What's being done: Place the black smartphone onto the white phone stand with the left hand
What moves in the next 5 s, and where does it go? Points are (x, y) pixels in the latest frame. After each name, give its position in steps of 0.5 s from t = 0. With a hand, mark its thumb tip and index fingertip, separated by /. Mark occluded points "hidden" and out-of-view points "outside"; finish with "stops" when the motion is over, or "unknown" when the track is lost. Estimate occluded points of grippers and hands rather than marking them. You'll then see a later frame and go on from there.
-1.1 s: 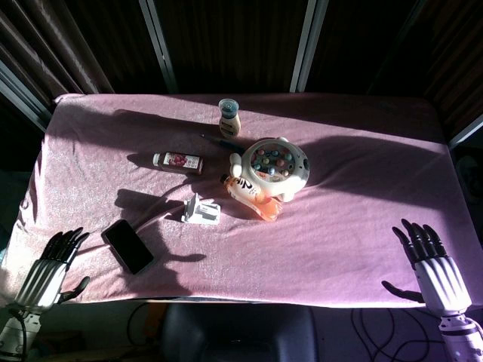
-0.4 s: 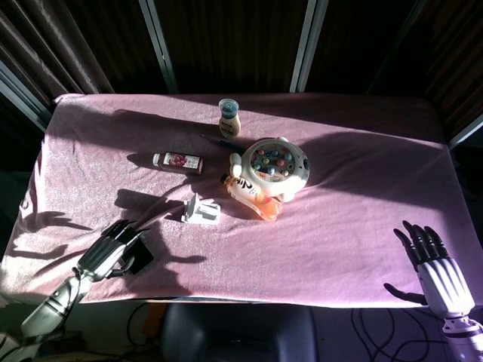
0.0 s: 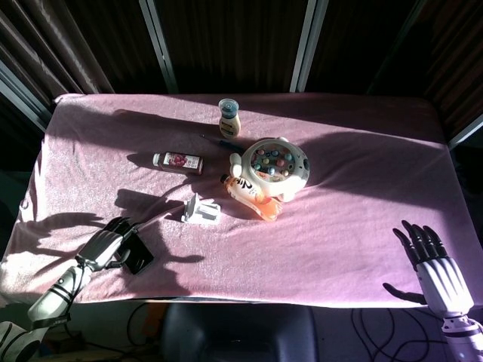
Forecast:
black smartphone: (128, 247) (128, 245) (127, 246) (124, 247) (119, 250) (114, 259) (114, 259) (115, 259) (116, 258) (114, 258) (118, 256)
left hand: (129, 251)/(143, 224) (127, 250)/(141, 222) (127, 249)/(140, 223) (121, 249)/(134, 223) (108, 249)/(118, 223) (104, 261)/(112, 230) (118, 272)/(126, 236) (118, 275)/(130, 239) (123, 273)/(132, 239) (122, 271)/(129, 238) (125, 269)/(134, 238)

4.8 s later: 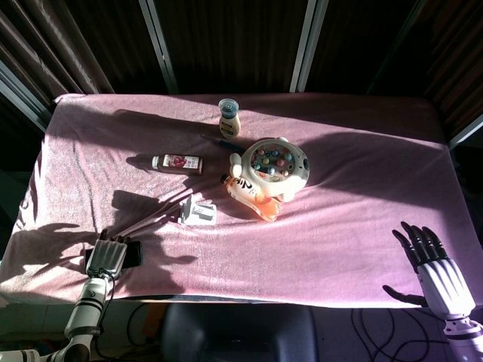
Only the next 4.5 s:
black smartphone: (113, 257) (125, 254) (127, 233) (149, 209) (173, 201) (180, 200) (184, 200) (185, 201) stops
left hand: (122, 270)/(129, 238) (131, 268)/(141, 237) (135, 248)/(139, 215) (153, 224)/(154, 189) (174, 216)/(176, 179) (181, 213)/(181, 179) (184, 214)/(184, 181) (186, 216)/(186, 183) (186, 216)/(187, 186) (186, 219)/(188, 187)
right hand: (383, 286)/(392, 230) (382, 286)/(392, 230) (380, 286)/(390, 231) (378, 287)/(386, 231) (376, 286)/(383, 231) (377, 286)/(383, 231) (378, 286)/(385, 231) stops

